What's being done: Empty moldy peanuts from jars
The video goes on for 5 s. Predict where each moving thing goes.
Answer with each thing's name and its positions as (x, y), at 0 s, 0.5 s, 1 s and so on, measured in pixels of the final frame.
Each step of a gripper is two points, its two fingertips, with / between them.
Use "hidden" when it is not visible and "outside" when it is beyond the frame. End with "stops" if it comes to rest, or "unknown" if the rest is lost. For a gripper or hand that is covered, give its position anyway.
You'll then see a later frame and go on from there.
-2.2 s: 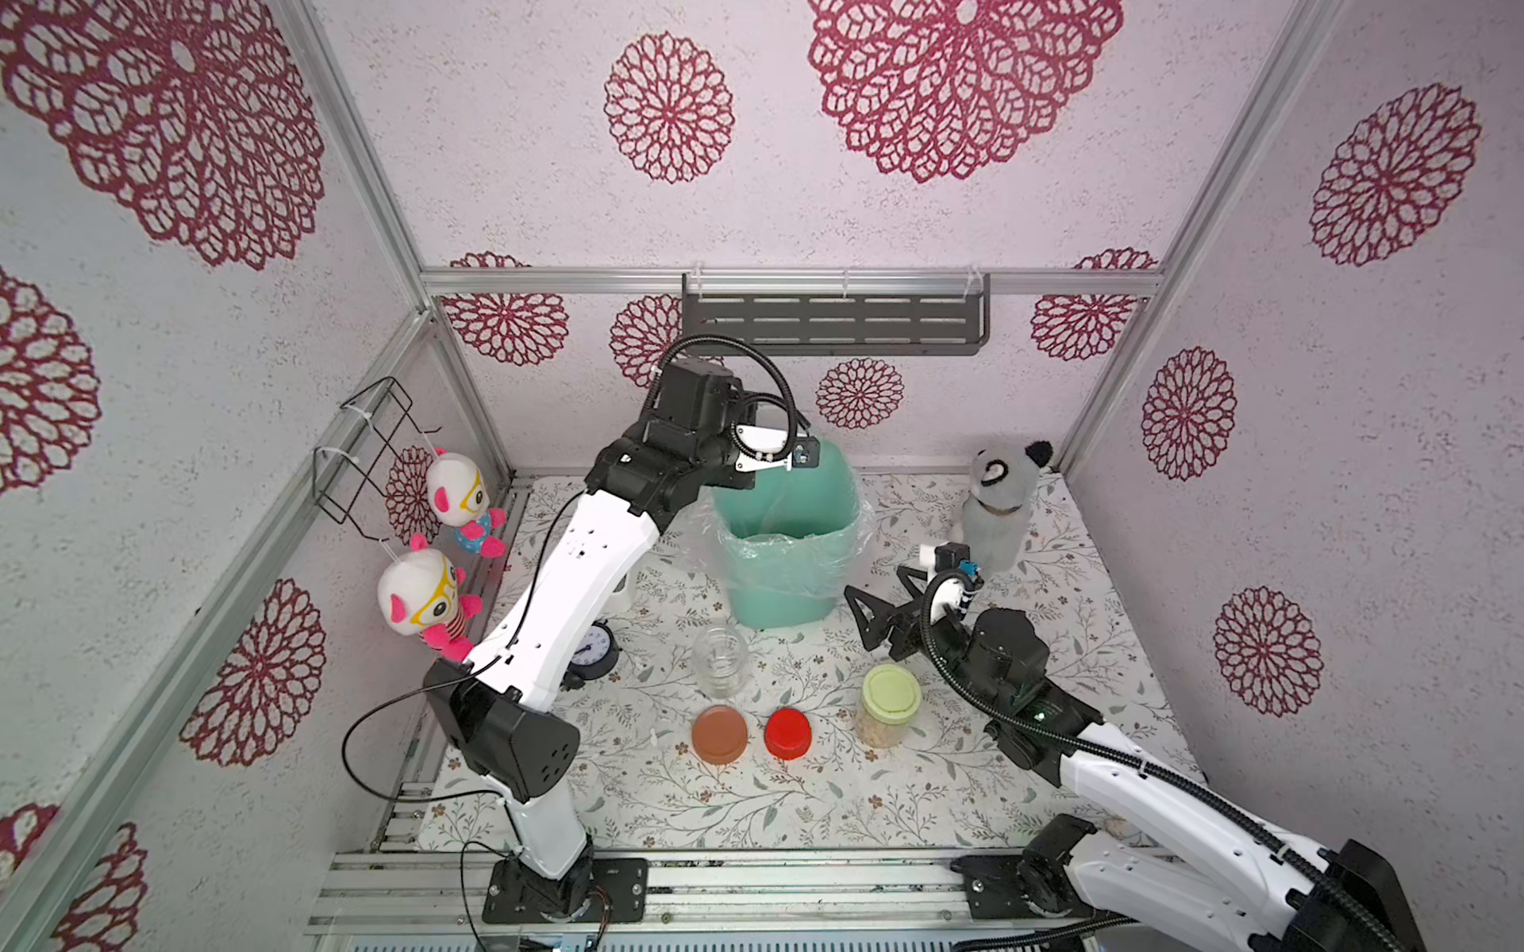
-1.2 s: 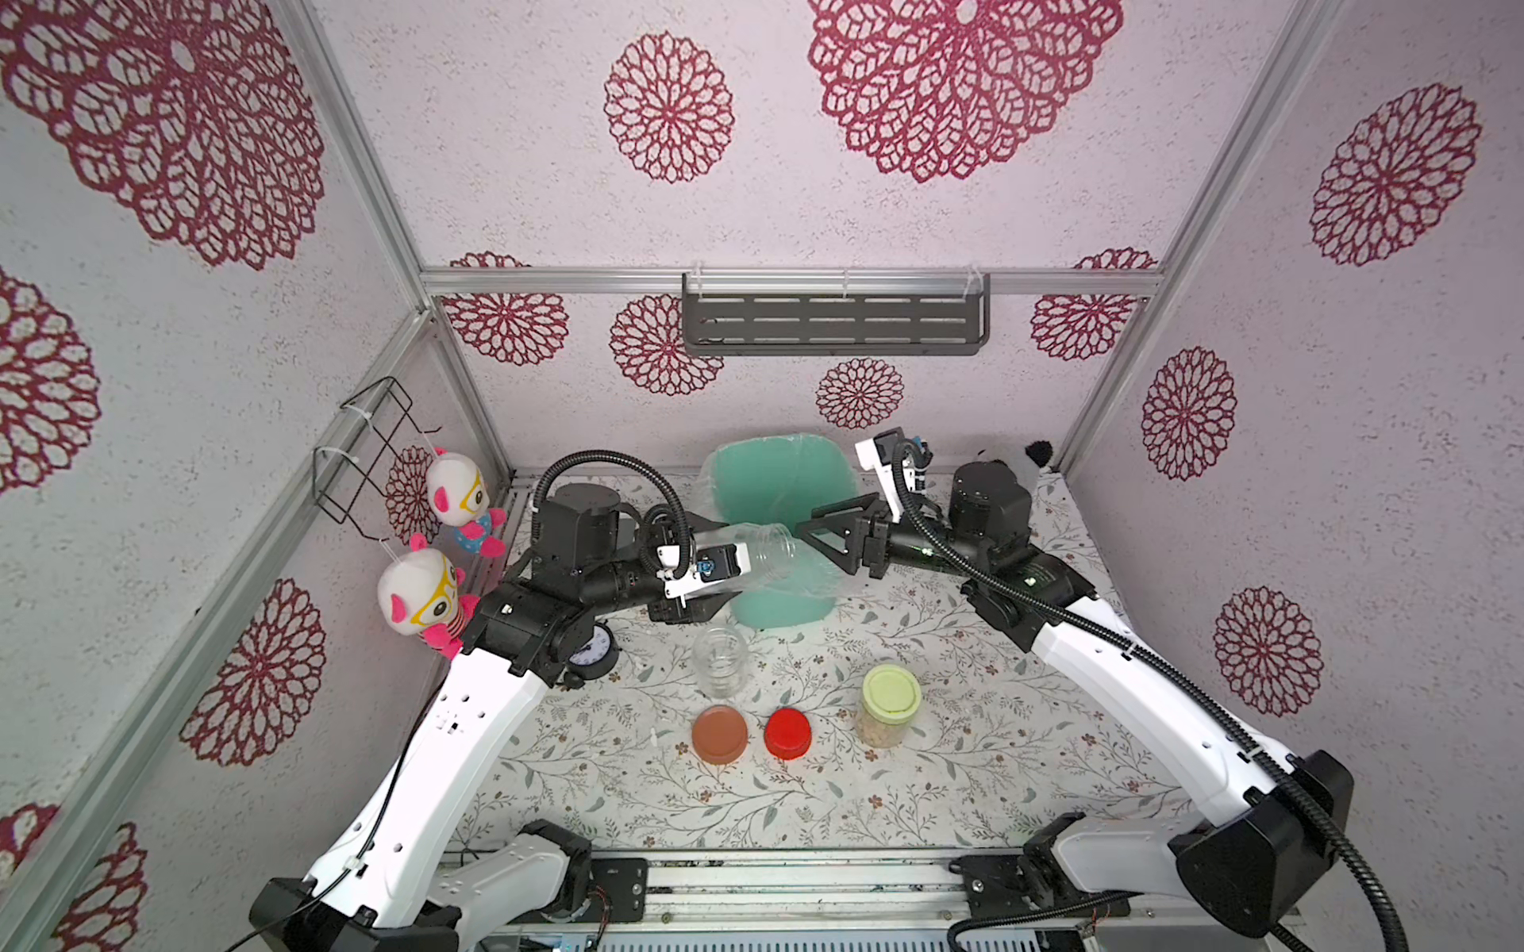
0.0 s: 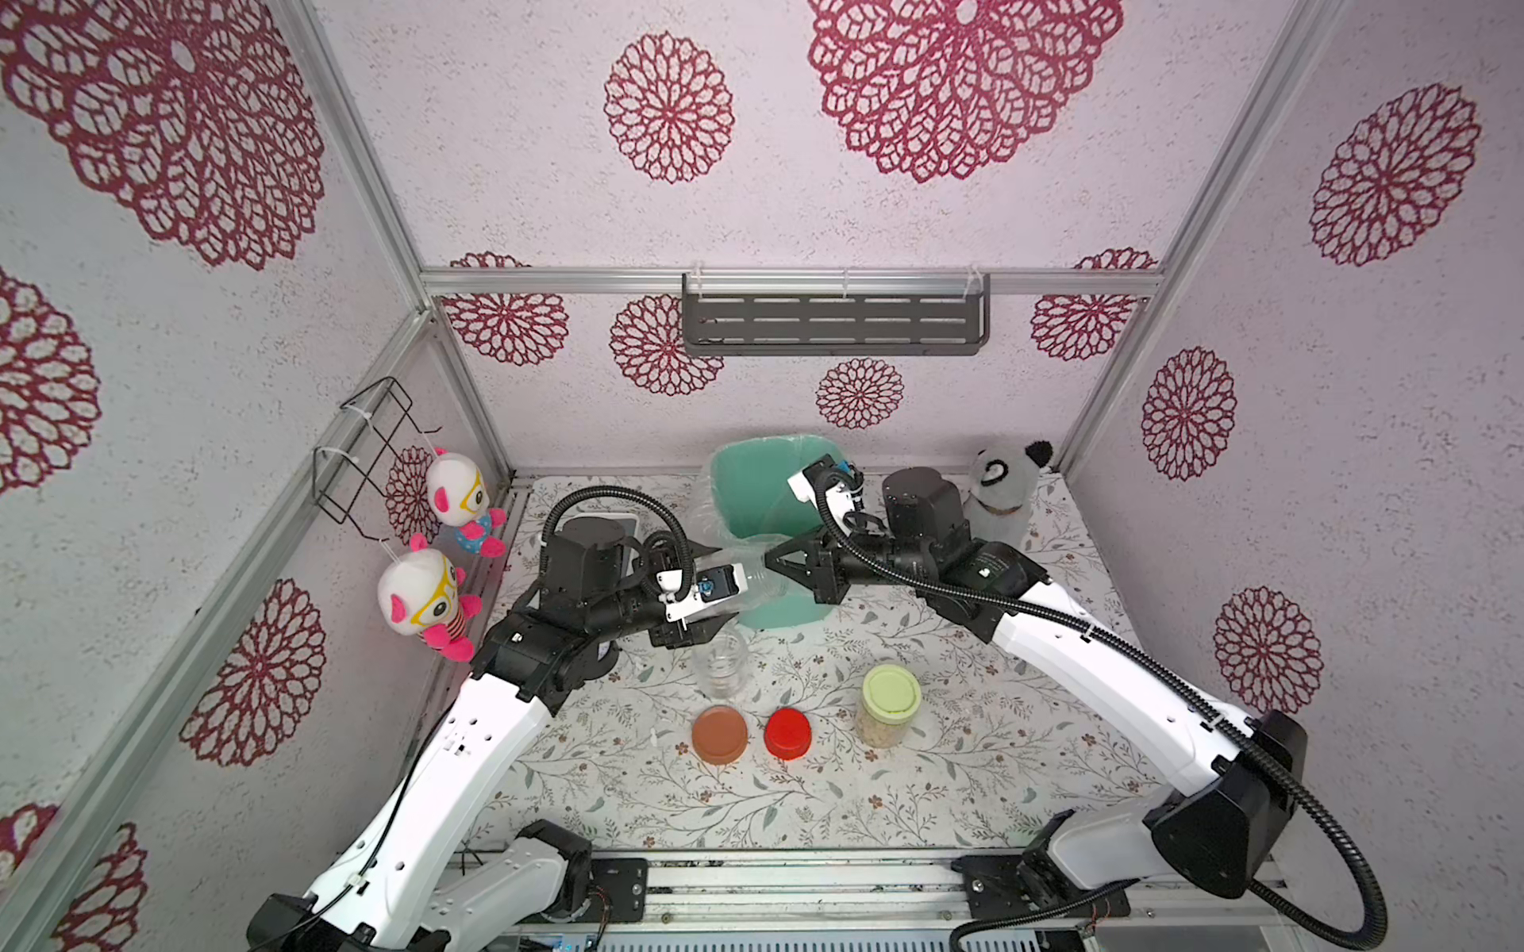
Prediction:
empty clear jar: (745, 571) (762, 564) (796, 606) (807, 643) stops
robot's left gripper: (717, 553)/(732, 608) (695, 551)/(723, 620) (659, 569)/(705, 627) (635, 597)/(693, 641) (631, 613)/(688, 656) (630, 615)/(687, 657) (631, 615)/(688, 658) (633, 617)/(689, 661) (654, 614)/(704, 663) (666, 617)/(714, 666) (666, 617)/(714, 666)
robot's right gripper: (765, 558)/(767, 557) (798, 547)/(800, 546) (841, 583)/(843, 581) (833, 622)/(836, 620) (818, 631)/(820, 630) (808, 637)/(814, 632) (799, 638)/(822, 621) (815, 637)/(872, 609) (860, 666)/(923, 642) (861, 703)/(922, 678) (859, 704)/(918, 684)

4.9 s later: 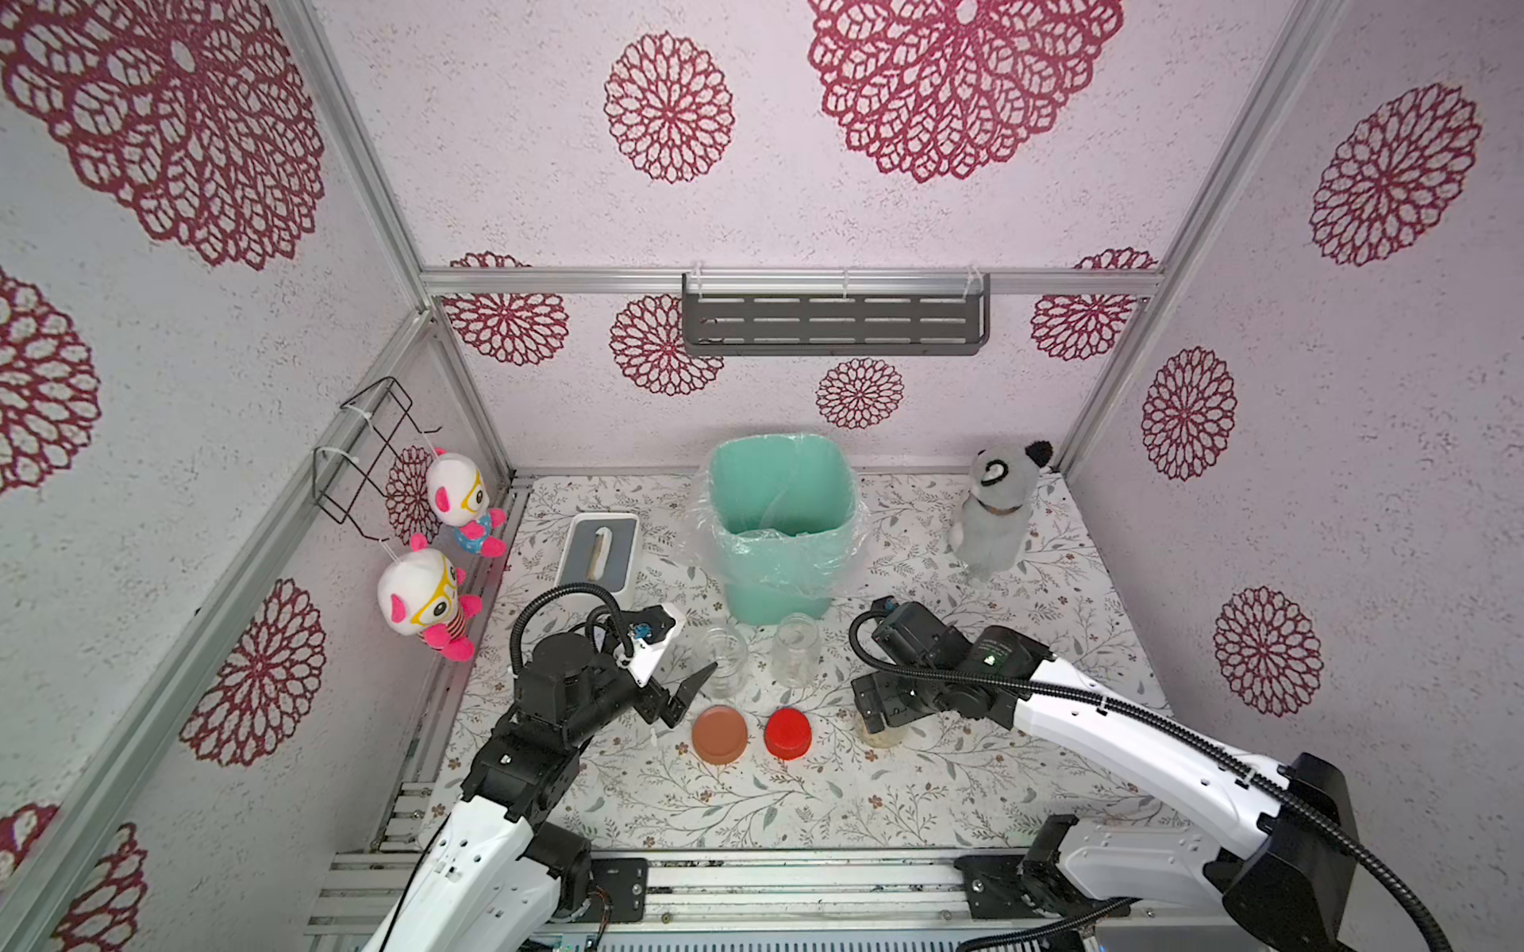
jar of peanuts: (886, 709) (886, 709) (885, 703) (883, 697) (877, 643) (841, 602) (786, 571) (781, 569) (777, 574) stops
light green jar lid: hidden hidden hidden hidden (900, 600) (867, 579) (812, 545) (804, 541) (798, 545) stops
robot's left gripper: (667, 617)/(714, 666) (666, 618)/(714, 666) (668, 619)/(715, 666) (670, 609)/(717, 657) (692, 599)/(735, 651) (740, 582)/(779, 639) (750, 563)/(791, 619) (758, 555)/(799, 612) (763, 554)/(800, 605) (767, 557)/(801, 606) (766, 571)/(798, 619)
robot's right gripper: (859, 704)/(920, 683) (859, 709)/(914, 689) (862, 708)/(912, 690) (865, 692)/(915, 676) (879, 640)/(927, 632) (833, 567)/(871, 551) (792, 559)/(823, 545) (781, 559)/(807, 544) (775, 564)/(799, 550) stops

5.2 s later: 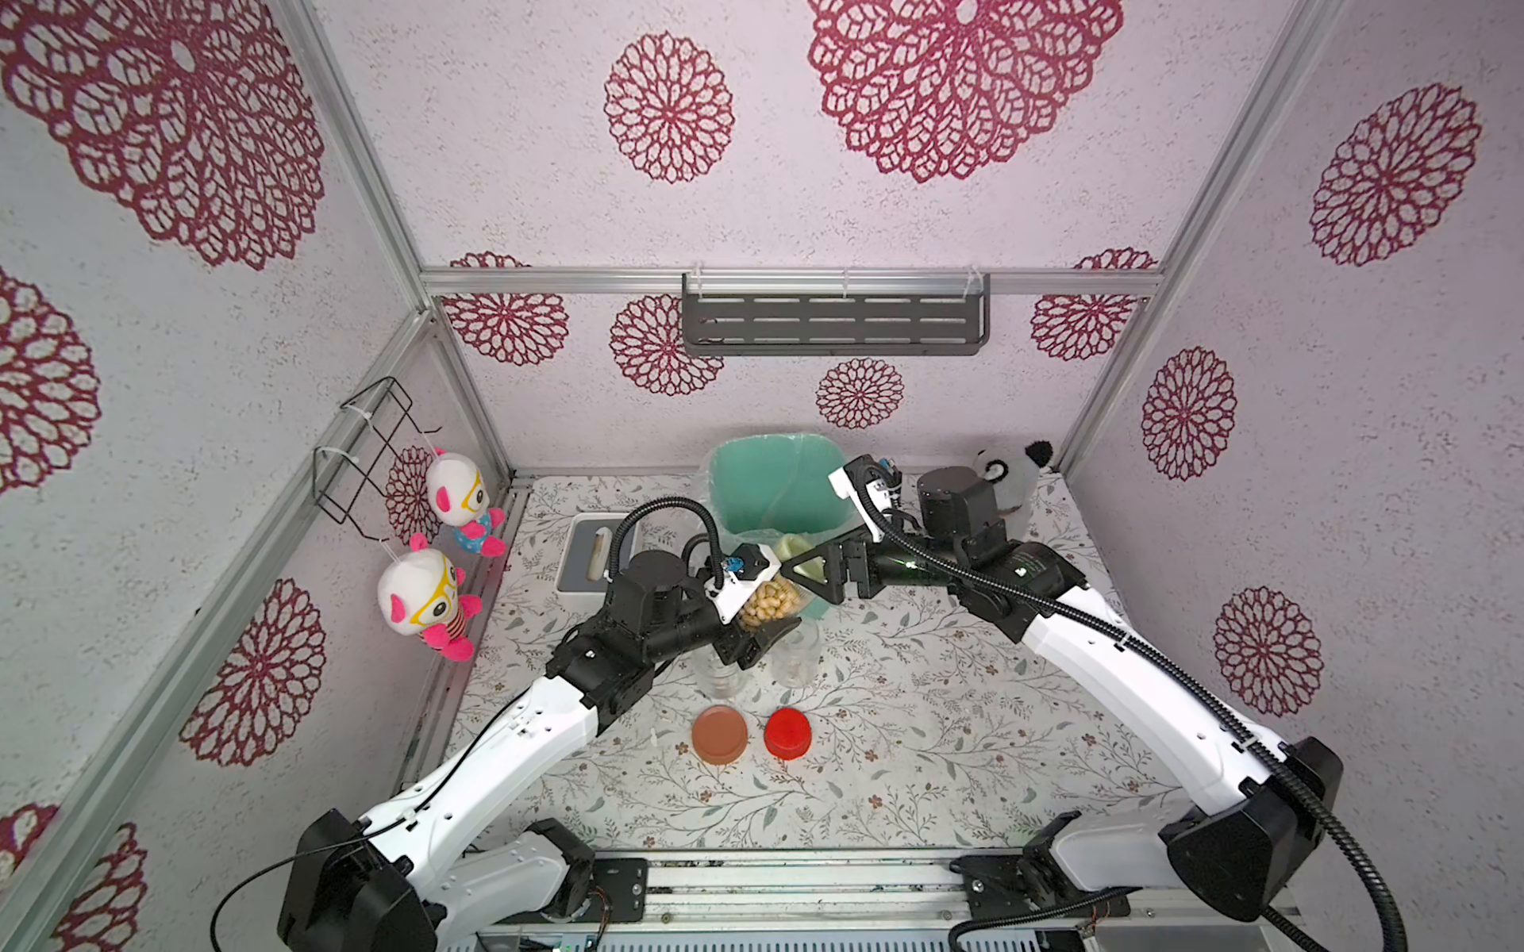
robot's right gripper: (783, 568)/(817, 551) (784, 566)/(811, 555) (788, 577)/(813, 563) (797, 602)/(809, 565) (796, 603)/(803, 549) (789, 575)/(807, 536) (789, 567)/(824, 555) (774, 576)/(809, 566) (772, 576)/(801, 565) (787, 605)/(809, 571) (801, 621)/(817, 562)

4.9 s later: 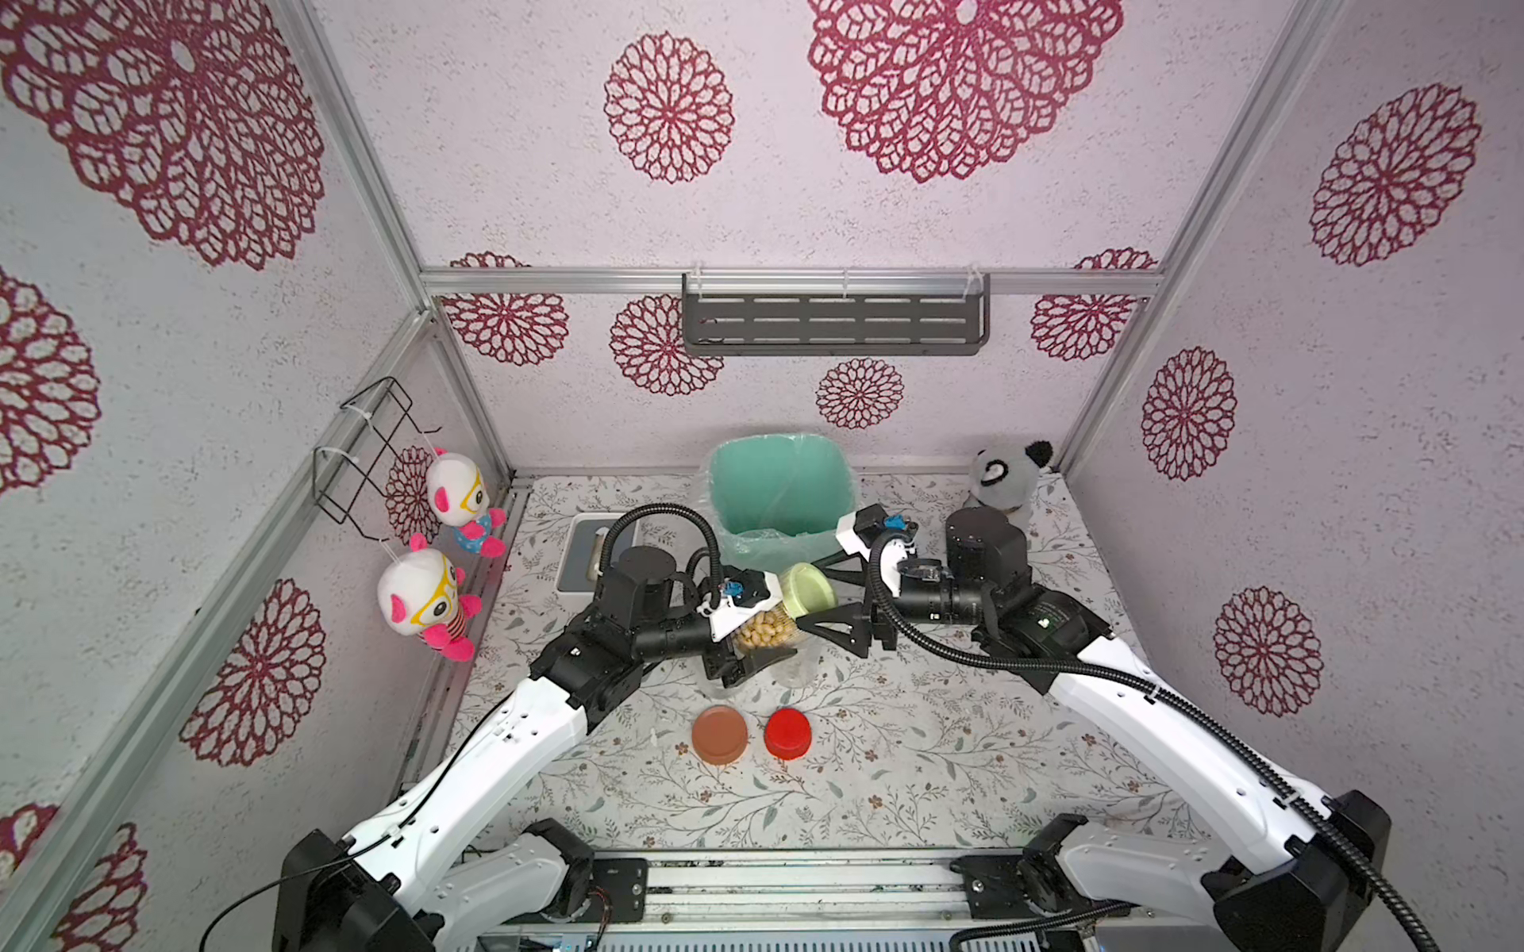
robot's right gripper: (800, 619)/(813, 569) (796, 609)/(812, 561) (803, 571)/(835, 552) (788, 566)/(820, 557) (773, 570)/(805, 561) (779, 581)/(809, 564) (793, 610)/(808, 570) (795, 609)/(813, 559) (800, 564)/(827, 539) (779, 561)/(813, 554) (780, 555)/(816, 550)

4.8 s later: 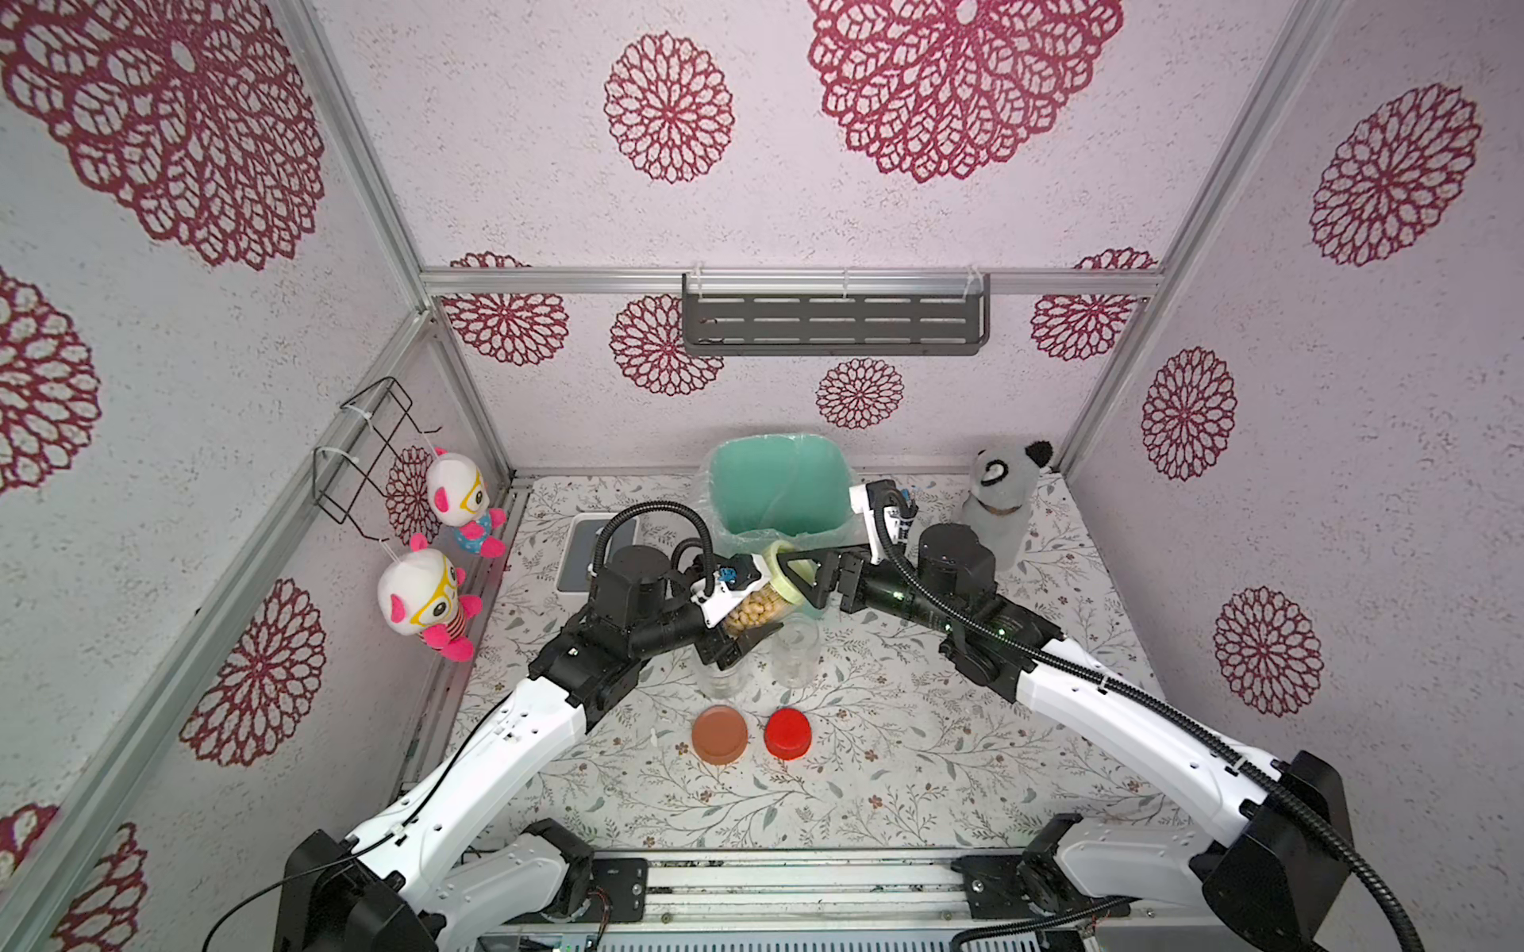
robot's left gripper: (751, 570)/(778, 624) (750, 573)/(778, 626) (750, 573)/(778, 626) (750, 572)/(778, 626) (750, 573)/(778, 626) (761, 586)/(784, 642) (768, 601)/(784, 660) (761, 599)/(780, 655) (751, 583)/(776, 637) stops
robot's right gripper: (776, 560)/(811, 555) (787, 549)/(822, 543) (776, 563)/(810, 556) (772, 571)/(805, 564) (770, 572)/(798, 563) (784, 603)/(803, 569) (798, 628)/(800, 578) (793, 627)/(794, 569) (789, 573)/(811, 542) (773, 564)/(806, 554) (762, 569)/(796, 560)

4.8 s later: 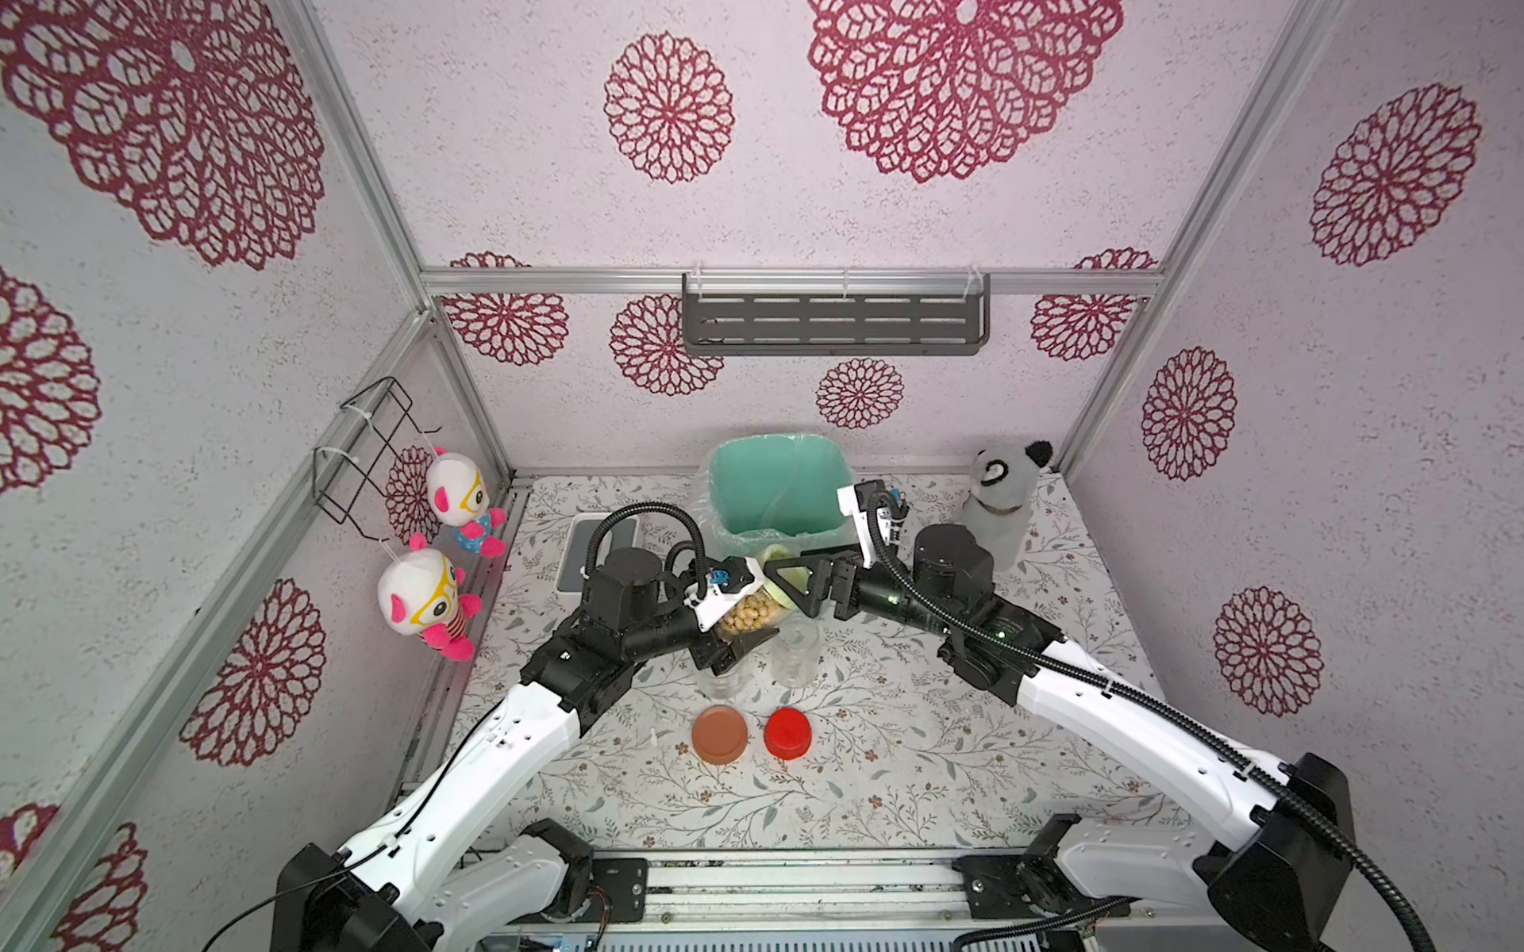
robot's right gripper: (765, 568)/(799, 558) (765, 568)/(794, 558) (767, 575)/(795, 560) (780, 600)/(797, 566) (779, 589)/(797, 542) (788, 551)/(819, 537) (764, 565)/(799, 560) (758, 566)/(791, 561) (765, 572)/(795, 562) (780, 599)/(800, 569) (789, 623)/(795, 570)

